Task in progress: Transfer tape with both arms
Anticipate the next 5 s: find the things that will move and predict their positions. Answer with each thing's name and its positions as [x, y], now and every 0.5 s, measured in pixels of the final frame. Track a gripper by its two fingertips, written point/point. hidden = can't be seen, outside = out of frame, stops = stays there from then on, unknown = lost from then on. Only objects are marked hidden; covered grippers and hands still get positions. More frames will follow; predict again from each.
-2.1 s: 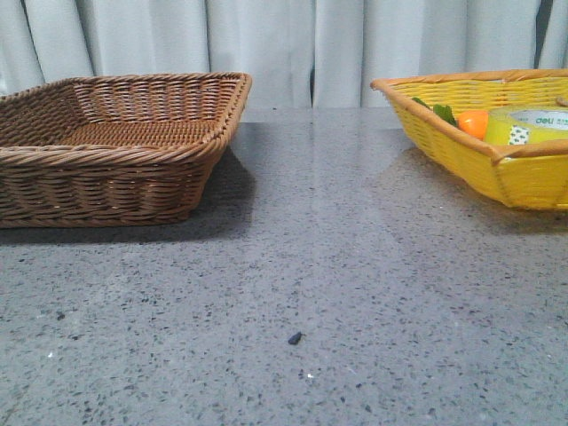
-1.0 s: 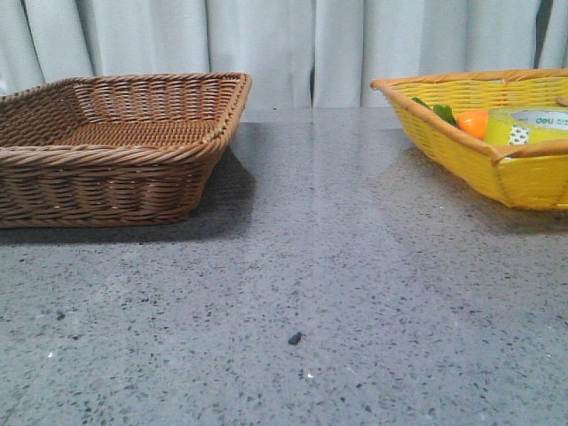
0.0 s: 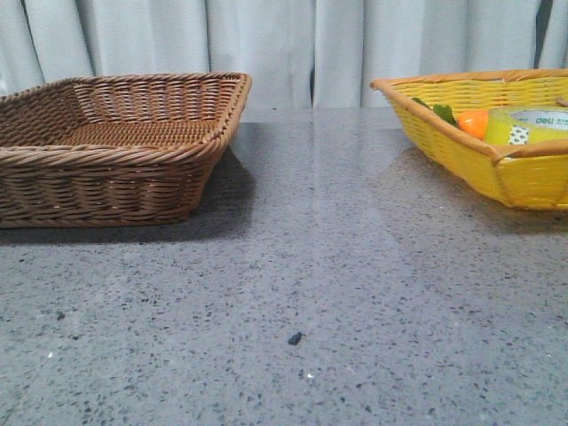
yellow tape roll: [550, 148] [550, 148] [550, 148] [550, 148] [550, 148] [551, 149] [552, 150] [554, 152] [548, 138] [438, 2] [357, 110]
robot's right gripper: outside outside outside outside outside outside [544, 75]/outside [518, 185]/[557, 176] [537, 162]/[548, 160] [382, 12]/[393, 12] [315, 145]/[326, 143]

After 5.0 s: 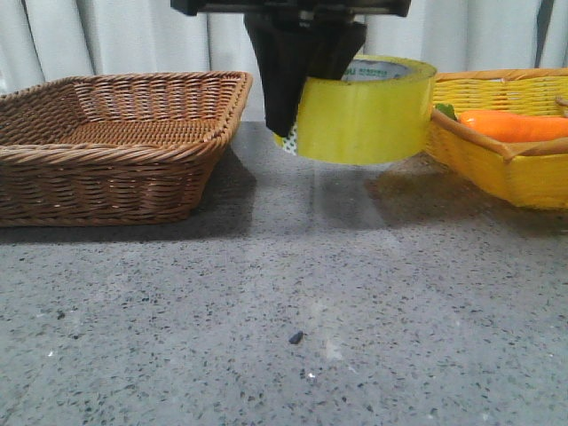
yellow tape roll: [357, 110] [314, 188] [312, 190] [312, 190] [312, 190] [312, 190] [319, 188] [325, 176] [308, 122] [291, 69] [254, 36]
robot's left gripper: outside outside outside outside [317, 23]/[370, 7] [377, 155]/[426, 163] [392, 179]/[438, 193] [406, 183]/[420, 188] [412, 169]/[425, 173] [410, 110]/[421, 113] outside
robot's right gripper: [315, 145]/[326, 143] [308, 149]/[335, 142] [331, 94]/[359, 87] outside outside stops

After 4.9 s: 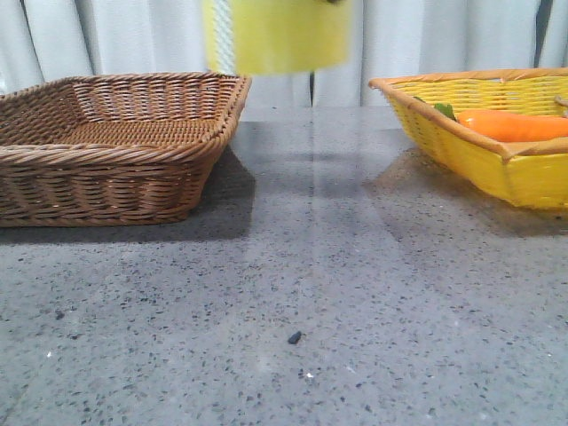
yellow tape roll: [278, 26] [159, 79] [118, 118] [124, 132] [128, 136] stops
robot's left gripper: [329, 13]/[339, 14] [192, 51]/[200, 53] [189, 114]/[198, 115] [183, 97]/[208, 99] outside outside stops

